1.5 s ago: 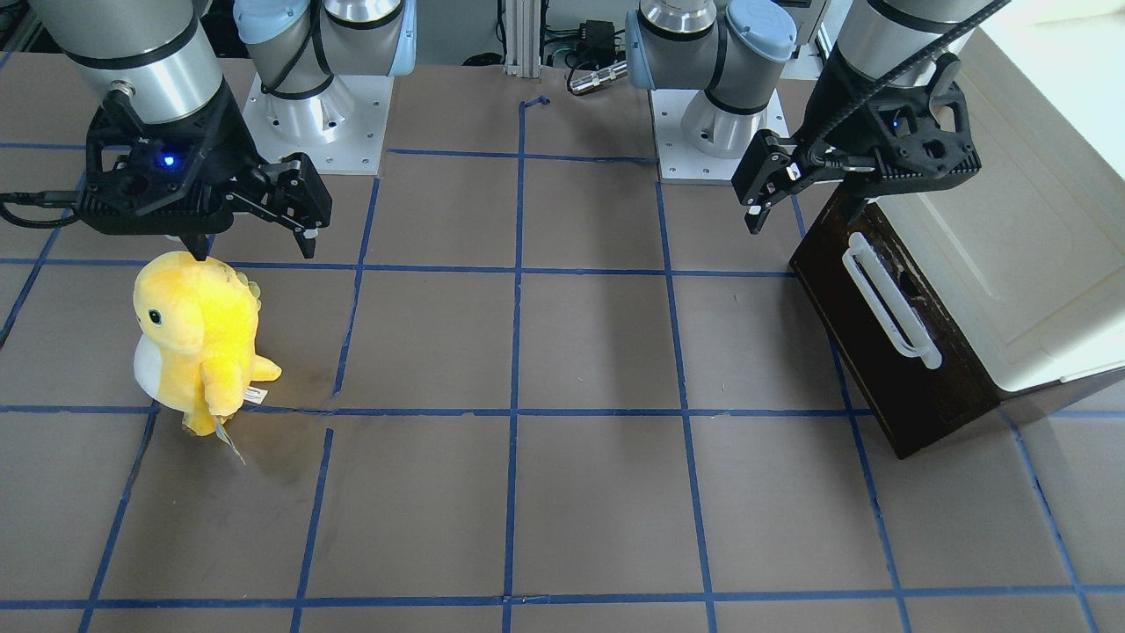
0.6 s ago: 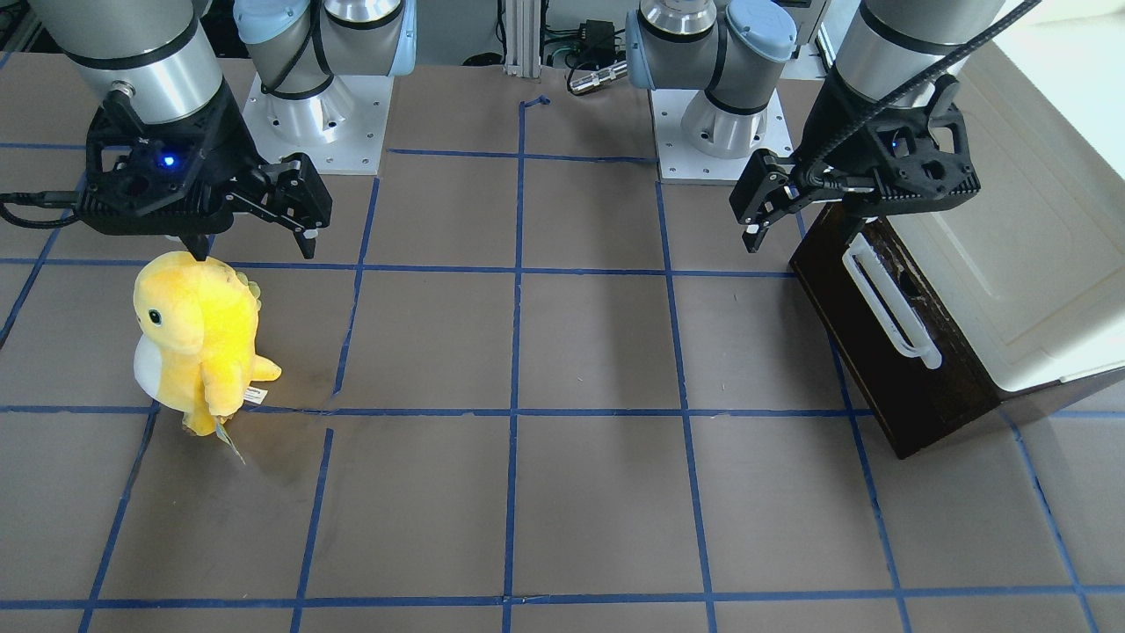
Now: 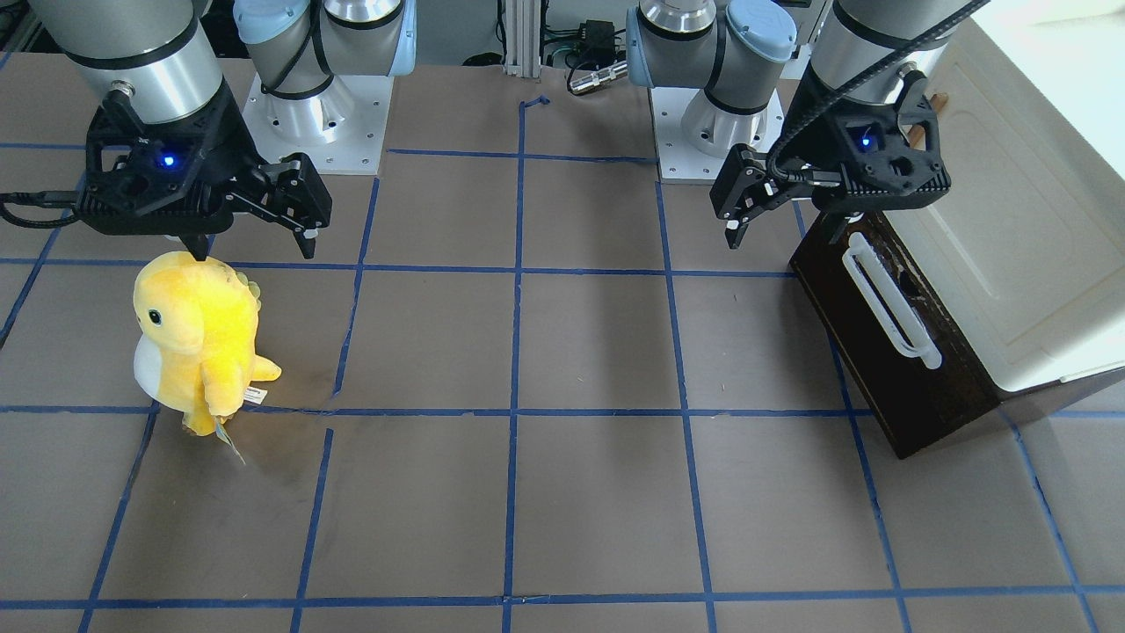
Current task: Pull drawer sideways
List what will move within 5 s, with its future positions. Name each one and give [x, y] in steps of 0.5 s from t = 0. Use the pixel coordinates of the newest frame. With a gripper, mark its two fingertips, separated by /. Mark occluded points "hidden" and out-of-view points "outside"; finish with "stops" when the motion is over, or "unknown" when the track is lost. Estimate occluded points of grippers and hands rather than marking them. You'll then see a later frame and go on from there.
right gripper: [733, 248]/[830, 241] [792, 257]/[842, 244] [852, 266]/[855, 247] [881, 275]/[862, 252] [882, 283]/[865, 261] [883, 290]/[867, 269] [887, 290]/[873, 272] [902, 291]/[889, 274] [910, 293]/[897, 275] stops

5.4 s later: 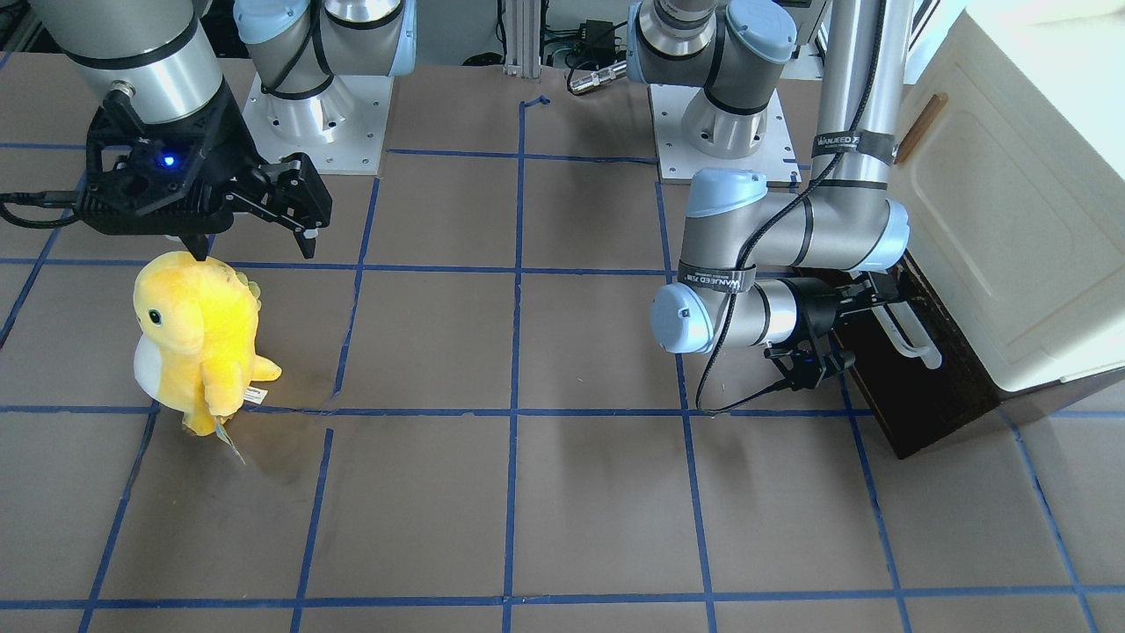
right gripper: [912, 295]/[900, 278] [906, 298]/[895, 281] [900, 300]/[890, 285] [897, 301]/[888, 287] [897, 301]/[888, 287] [894, 302]/[887, 289] [891, 303]/[884, 291] [887, 306]/[880, 294] [883, 308]/[876, 296] [879, 311]/[872, 299] [868, 314]/[861, 302]

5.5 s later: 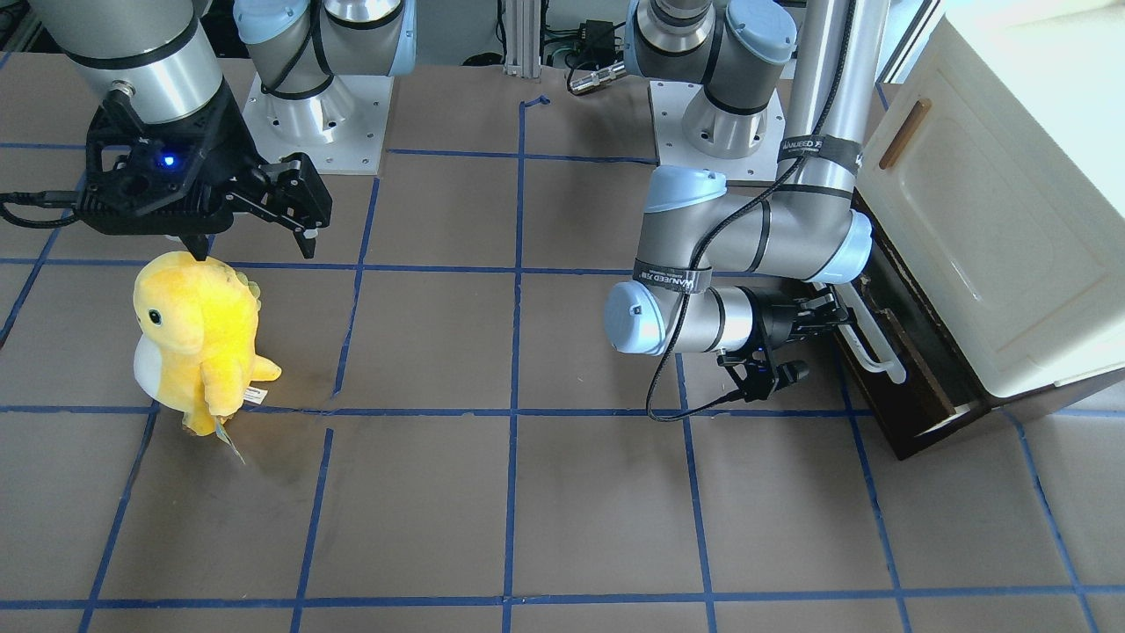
dark wooden drawer with white handle: [919, 311] [910, 314] [901, 317] [894, 319] [890, 320] [885, 321] stops
right gripper: [854, 318]/[847, 306] [842, 320]/[835, 308] [830, 322]/[823, 310] [822, 324]/[815, 312] [817, 325]/[810, 313] [813, 326]/[806, 314] [811, 327]/[802, 312] [813, 327]/[801, 307] [816, 324]/[802, 297] [791, 307]/[794, 283] [725, 276]/[774, 266]

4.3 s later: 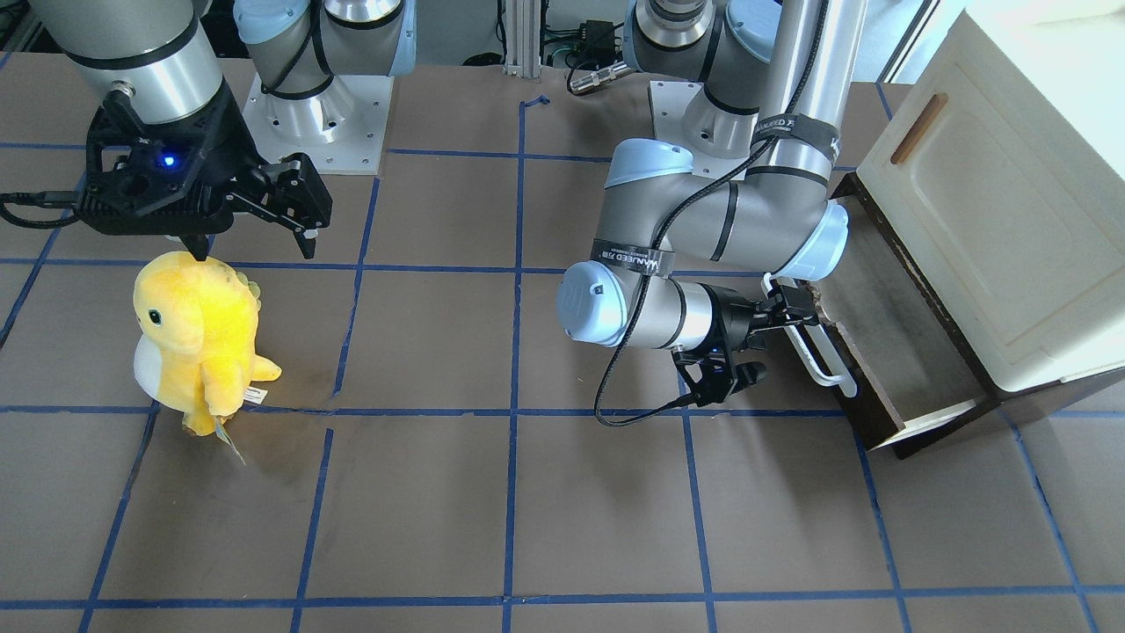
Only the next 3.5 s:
right gripper: [819, 320]/[803, 290] [753, 290]/[783, 273] [688, 259]/[762, 256] [668, 236]/[764, 241] [692, 219]/[787, 229] [715, 202]/[809, 216] stops

